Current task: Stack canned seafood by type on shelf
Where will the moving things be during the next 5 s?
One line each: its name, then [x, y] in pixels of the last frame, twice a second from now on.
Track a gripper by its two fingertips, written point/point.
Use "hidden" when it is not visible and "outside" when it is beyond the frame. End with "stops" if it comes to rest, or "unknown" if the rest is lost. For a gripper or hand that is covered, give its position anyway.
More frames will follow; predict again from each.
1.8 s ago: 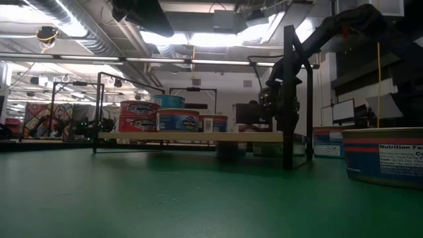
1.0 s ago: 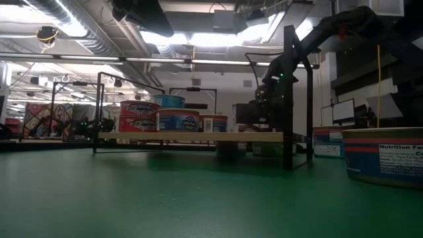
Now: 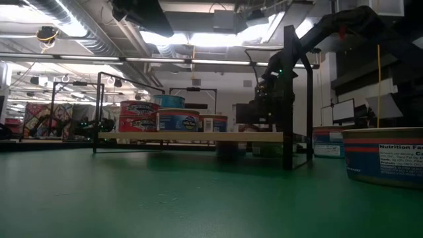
robot's right gripper: [278, 132]/[278, 132] [275, 127]/[275, 127] [275, 136]/[275, 136] [278, 142]/[278, 142] [276, 141]/[276, 143] [276, 142]/[275, 143] [276, 144]/[275, 146] [278, 145]/[278, 145] [278, 141]/[278, 141] [275, 134]/[275, 134] [276, 131]/[276, 131]

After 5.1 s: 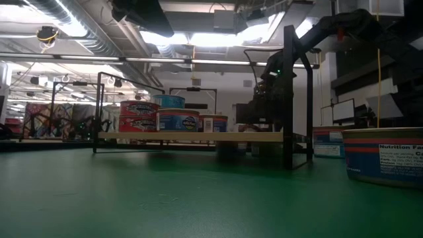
robot's right gripper: [276, 131]/[276, 131] [278, 130]/[278, 130] [278, 121]/[278, 121] [279, 119]/[279, 119] [269, 116]/[270, 118] [289, 122]/[290, 127] [287, 136]/[287, 139] [282, 141]/[283, 142] [285, 144]/[285, 144] [284, 135]/[284, 136] [280, 142]/[281, 143]

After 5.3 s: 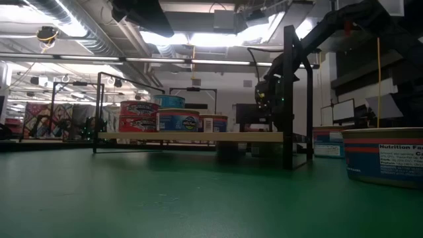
robot's right gripper: [281, 143]/[281, 143] [288, 151]/[288, 151] [291, 142]/[291, 142] [281, 137]/[282, 140] [278, 139]/[280, 141] [281, 138]/[283, 140] [278, 138]/[279, 140] [280, 145]/[281, 146] [276, 141]/[277, 142] stops

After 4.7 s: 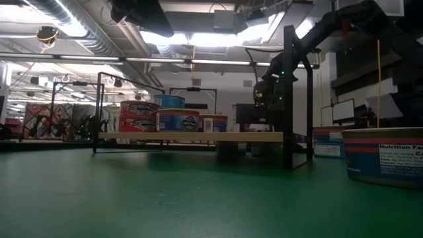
robot's left gripper: [172, 37]/[173, 36] [172, 37]/[173, 36] [172, 37]/[173, 36] [172, 37]/[173, 36] [172, 37]/[173, 36] [183, 37]/[184, 37] [222, 34]/[223, 35] [242, 42]/[246, 42] [273, 73]/[276, 75] [273, 103]/[272, 110] [271, 113]/[268, 119]
robot's right gripper: [276, 140]/[277, 142] [279, 141]/[280, 142] [286, 150]/[287, 150] [286, 151]/[287, 151] [288, 159]/[288, 159] stops

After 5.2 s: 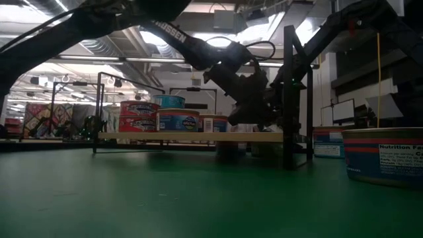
pale green tuna can: [273, 139] [273, 139] [273, 139] [273, 139] [272, 139] [271, 139] [269, 139] [267, 139] [267, 137] [269, 121] [272, 93]
robot's left gripper: [271, 113]/[268, 119] [273, 110]/[272, 118] [274, 112]/[268, 122] [277, 118]/[271, 129] [273, 123]/[268, 133] [271, 126]/[267, 136] [272, 129]/[268, 138] [272, 130]/[268, 138] [278, 122]/[275, 130] [281, 119]/[277, 127] [276, 82]/[274, 90]
robot's right gripper: [286, 159]/[287, 160] [286, 159]/[287, 160] [286, 159]/[287, 160] [286, 159]/[287, 160] [285, 159]/[286, 160] [285, 159]/[286, 160] [278, 150]/[280, 151] [281, 149]/[282, 151] [289, 142]/[290, 142] [297, 118]/[298, 116] [298, 100]/[299, 99]

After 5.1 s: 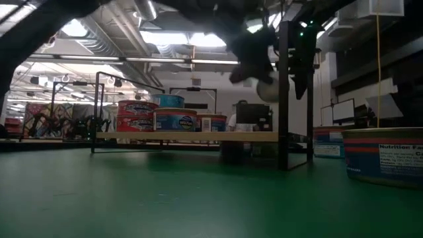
pale green tuna can: [272, 88] [248, 57] [221, 67] [217, 106] [213, 112] [208, 120] stops
robot's left gripper: [273, 72]/[271, 80] [252, 39]/[247, 45] [228, 48]/[225, 55] [224, 85]/[221, 97] [221, 98]/[216, 113] [217, 104]/[211, 122] [213, 77]/[212, 90] [153, 51]/[150, 46] [159, 54]/[164, 49] [188, 75]/[187, 77] [203, 91]/[199, 94]
robot's right gripper: [297, 98]/[299, 97] [294, 78]/[295, 79] [284, 65]/[284, 69] [282, 63]/[281, 67] [282, 63]/[281, 67] [282, 63]/[281, 67] [282, 64]/[282, 68] [283, 63]/[282, 67] [283, 63]/[282, 67] [267, 71]/[267, 75] [263, 99]/[262, 102]

